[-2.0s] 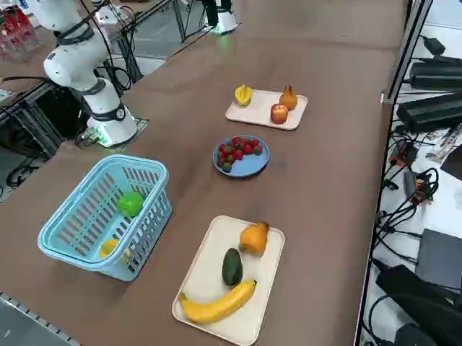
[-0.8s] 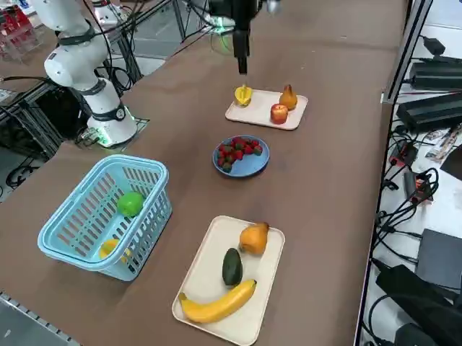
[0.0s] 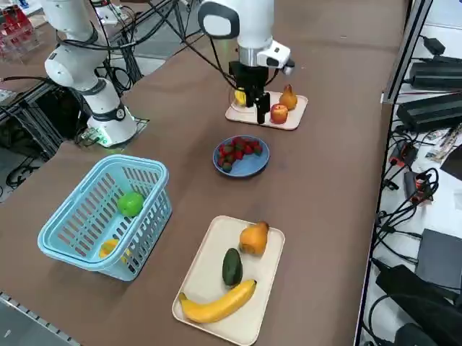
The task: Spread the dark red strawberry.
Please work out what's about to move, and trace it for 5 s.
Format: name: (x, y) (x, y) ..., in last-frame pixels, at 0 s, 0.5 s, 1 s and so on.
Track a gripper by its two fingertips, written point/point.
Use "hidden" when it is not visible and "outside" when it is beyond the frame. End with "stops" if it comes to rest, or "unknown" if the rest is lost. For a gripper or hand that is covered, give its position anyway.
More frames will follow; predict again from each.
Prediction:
gripper: (261, 123)/(250, 107) (263, 136)/(251, 122) (261, 144)/(249, 130) (255, 147)/(244, 134) (249, 151)/(239, 138) (247, 152)/(238, 140) (245, 151)/(238, 141) (244, 151)/(238, 142) (244, 149)/(239, 143) (249, 144)/(244, 138) (248, 162)/(242, 155)

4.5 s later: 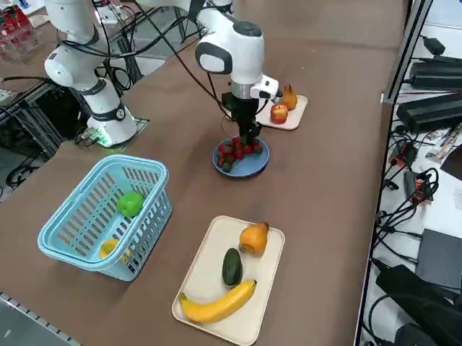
dark red strawberry: (245, 139) (245, 151) (245, 162) (245, 166) stops
gripper: (249, 144)/(244, 138) (248, 162)/(242, 155) (248, 170)/(241, 162) (251, 171)/(237, 153) (252, 153)/(234, 138) (243, 145)/(223, 134) (240, 142)/(218, 133) (242, 146)/(220, 139) (241, 149)/(220, 142) (238, 151)/(219, 145) (236, 152)/(219, 147)

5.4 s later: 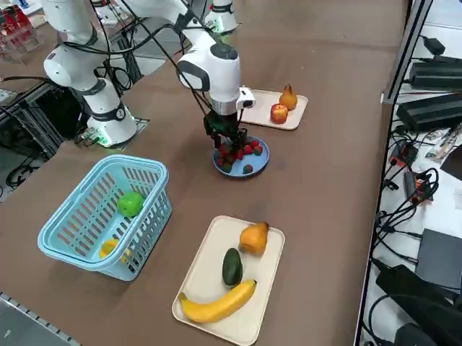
green-topped dark strawberry: (227, 149) (228, 147) (228, 146) (232, 145) (247, 143) (254, 148) (258, 154) (261, 159) stops
gripper: (235, 153)/(218, 148) (235, 154)/(219, 149) (232, 153)/(223, 150) (236, 146)/(226, 143) (252, 143)/(242, 141) (262, 154)/(252, 150) (269, 155)/(248, 147) (271, 138)/(252, 124) (255, 101)/(249, 83) (235, 68)/(244, 50) (224, 53)/(236, 36)

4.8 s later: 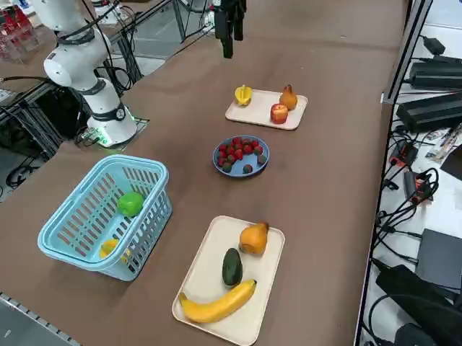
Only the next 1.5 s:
gripper: (228, 57)/(239, 40) (222, 50)/(234, 33) (214, 45)/(227, 29) (204, 41)/(219, 25)

